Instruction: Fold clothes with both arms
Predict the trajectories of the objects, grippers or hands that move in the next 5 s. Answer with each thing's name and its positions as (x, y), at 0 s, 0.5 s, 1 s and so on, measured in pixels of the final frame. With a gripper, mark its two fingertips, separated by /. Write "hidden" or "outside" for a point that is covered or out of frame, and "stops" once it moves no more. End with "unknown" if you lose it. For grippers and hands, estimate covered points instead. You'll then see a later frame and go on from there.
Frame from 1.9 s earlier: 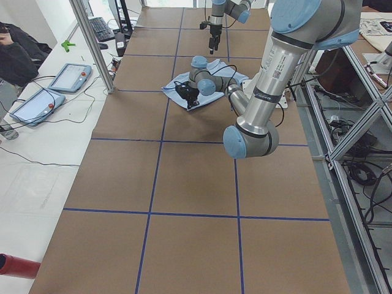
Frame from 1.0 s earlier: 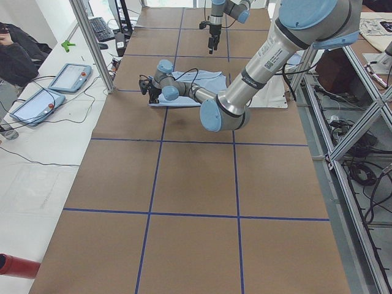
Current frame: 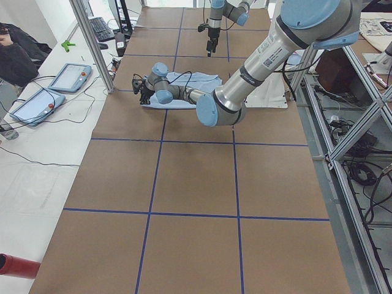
robot's left gripper: (142, 104)/(141, 102) (142, 105)/(140, 93) (149, 105)/(147, 92) (151, 104)/(149, 92) (152, 105)/(150, 93) (153, 107)/(151, 94) stops
robot's right gripper: (209, 57)/(213, 53) (206, 61)/(208, 56) (206, 66)/(206, 60) (206, 71)/(207, 65) (207, 76)/(207, 69) (209, 77)/(206, 71) (214, 79)/(210, 74) stops

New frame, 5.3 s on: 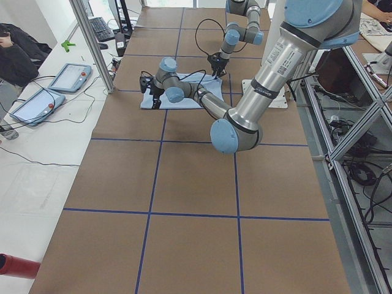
robot's left gripper: (153, 108)/(151, 95) (153, 108)/(151, 95) (153, 108)/(151, 95) (153, 108)/(151, 95) (153, 108)/(151, 95) (153, 109)/(151, 96) (154, 109)/(153, 96) (181, 108)/(176, 96) (217, 106)/(210, 95) (229, 107)/(222, 97) (228, 107)/(222, 99)
robot's right gripper: (215, 79)/(213, 77) (217, 80)/(214, 77) (214, 78)/(214, 78) (211, 75)/(211, 75) (217, 71)/(217, 71) (214, 69)/(214, 68) (208, 68)/(209, 62) (205, 67)/(205, 61) stops

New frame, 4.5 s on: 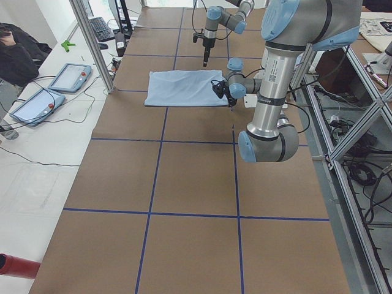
robot's left gripper: (229, 107)/(222, 97) (228, 107)/(222, 99) (228, 107)/(222, 100) (227, 106)/(223, 101) (227, 106)/(223, 100) (226, 105)/(224, 101) (225, 103)/(225, 102) (226, 100)/(226, 100) stops
robot's right gripper: (205, 67)/(206, 61) (205, 67)/(206, 61) (205, 67)/(206, 61) (204, 67)/(206, 61) (204, 67)/(206, 61) (204, 67)/(206, 61) (204, 67)/(206, 61) (208, 69)/(211, 64) (216, 76)/(222, 70) (219, 79)/(225, 73) (219, 80)/(224, 74)

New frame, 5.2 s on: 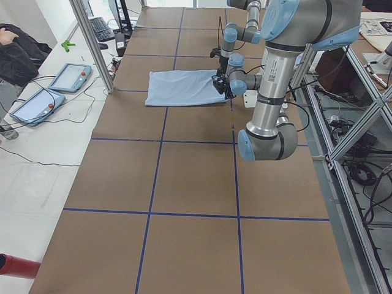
light blue cloth: (186, 88) (186, 88) (187, 88) (187, 88) (189, 88) (193, 89) (195, 90) (189, 91) stops
robot's left gripper: (226, 99)/(226, 99) (226, 99)/(226, 98) (226, 98)/(226, 98) (226, 97)/(226, 97) (231, 91)/(231, 91) (240, 88)/(240, 87) (220, 85)/(220, 85) (189, 91)/(189, 91) (163, 104)/(159, 96) (162, 102)/(157, 90) (151, 115)/(149, 101)
robot's right gripper: (219, 80)/(224, 74) (219, 81)/(223, 76) (220, 80)/(221, 78) (220, 79)/(220, 79) (224, 75)/(224, 75) (232, 70)/(232, 70) (212, 70)/(212, 69) (187, 73)/(187, 73) (163, 73)/(168, 70) (169, 75)/(175, 69) (172, 59)/(175, 50)

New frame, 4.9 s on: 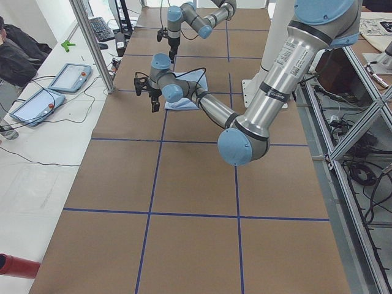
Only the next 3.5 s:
robot's left gripper: (153, 112)/(151, 98) (128, 152)/(134, 137) (132, 202)/(145, 184) (154, 228)/(164, 207) (161, 214)/(169, 193) (166, 212)/(173, 192) stops
robot's right gripper: (173, 63)/(176, 55) (174, 31)/(173, 23) (187, 12)/(186, 7) (192, 11)/(191, 6) (194, 10)/(194, 6) (195, 8)/(195, 3) (198, 6)/(199, 2) (199, 6)/(199, 2)

